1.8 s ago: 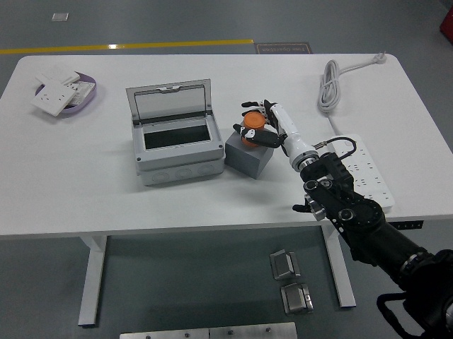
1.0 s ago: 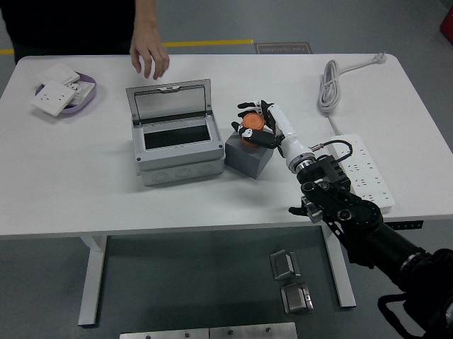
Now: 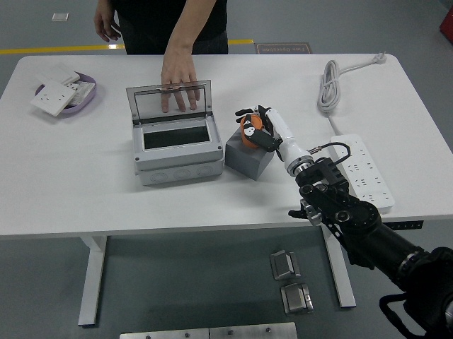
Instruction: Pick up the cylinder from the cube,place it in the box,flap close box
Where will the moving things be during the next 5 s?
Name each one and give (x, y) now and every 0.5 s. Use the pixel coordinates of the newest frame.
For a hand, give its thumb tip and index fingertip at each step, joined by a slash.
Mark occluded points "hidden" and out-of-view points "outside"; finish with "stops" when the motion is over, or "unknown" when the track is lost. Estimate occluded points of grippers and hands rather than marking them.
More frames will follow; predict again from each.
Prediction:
orange cylinder: (251, 131) (255, 129) (254, 130) (253, 130) (253, 130) (253, 130) (255, 131) (255, 128) (228, 107) (216, 110) (208, 119)
white and black robot hand: (248, 116)/(236, 114) (243, 114)/(236, 100) (235, 117)/(237, 104) (230, 121)/(238, 109) (231, 122)/(239, 110) (233, 127)/(239, 110) (240, 126)/(240, 110) (244, 122)/(239, 107) (212, 102)/(206, 89) (199, 109)/(195, 90) (191, 122)/(189, 96)

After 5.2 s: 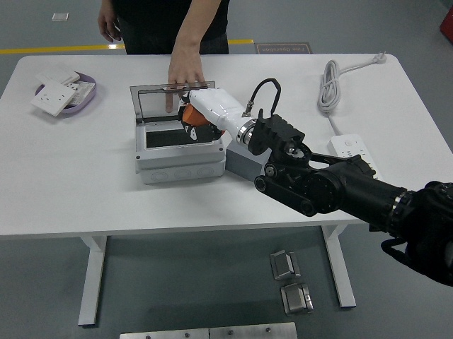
orange cylinder: (202, 120) (224, 123) (214, 102) (213, 101) (207, 112) (209, 126) (209, 132) (210, 138) (195, 142) stops
light gray box with transparent flap: (178, 136) (178, 136) (183, 138) (198, 140) stops
gray cube with round recess: (250, 155) (250, 155) (253, 155) (264, 155) stops
white and black robot hand: (185, 124)/(182, 98) (210, 130)/(205, 102) (193, 102)/(190, 86) (191, 100)/(187, 89) (185, 113)/(181, 101) (190, 131)/(184, 115) (193, 142)/(182, 127) (185, 149)/(180, 121) (143, 129)/(137, 96) (167, 92)/(168, 61) (189, 91)/(192, 63)
human hand on the left: (120, 28)/(121, 37) (120, 28)/(120, 37) (120, 28)/(120, 37) (119, 28)/(118, 37) (119, 28)/(118, 37) (120, 28)/(119, 37) (120, 28)/(119, 37) (120, 28)/(119, 37) (120, 30)/(120, 39) (151, 69)/(138, 83) (170, 105)/(148, 123)
human hand on the right: (169, 90)/(168, 112) (168, 90)/(168, 112) (175, 92)/(173, 113) (188, 93)/(190, 116) stops

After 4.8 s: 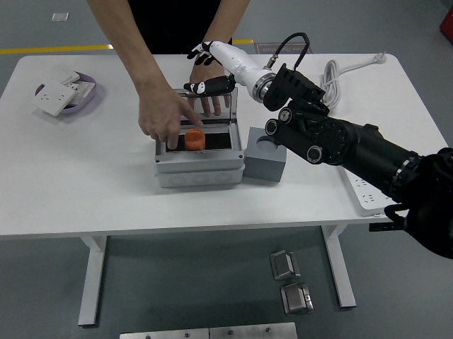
orange cylinder: (195, 142) (203, 145) (208, 148) (208, 148) (208, 148) (208, 148) (208, 148) hidden (208, 148) stops
light gray box with transparent flap: (198, 140) (198, 140) (198, 141) (199, 145) (199, 149) stops
white and black robot hand: (185, 86)/(188, 57) (194, 98)/(198, 71) (195, 112)/(199, 85) (176, 128)/(178, 100) (160, 141)/(160, 112) (162, 139)/(163, 111) (175, 137)/(177, 108) (191, 144)/(192, 115) (205, 130)/(207, 101) (240, 102)/(248, 72) (316, 86)/(331, 63)
human hand on the left: (202, 125)/(172, 148) (121, 76)/(112, 86) (99, 29)/(99, 31) outside outside outside outside outside outside outside outside
human hand on the right: (190, 93)/(190, 116) (189, 93)/(190, 116) (187, 93)/(189, 116) (187, 93)/(189, 115) (186, 93)/(189, 115) (184, 93)/(188, 116) (181, 91)/(188, 116) (178, 88)/(188, 116) (174, 88)/(188, 117) outside outside

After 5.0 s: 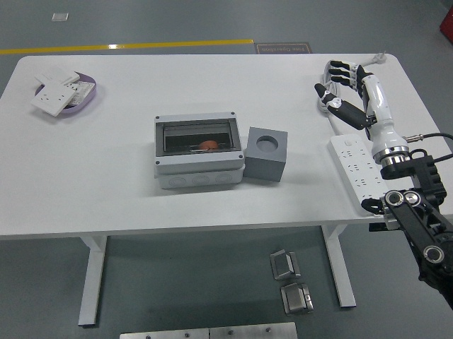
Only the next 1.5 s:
white and black robot hand: (316, 86)/(331, 63) (345, 80)/(360, 60) (355, 78)/(373, 58) (364, 73)/(382, 53)

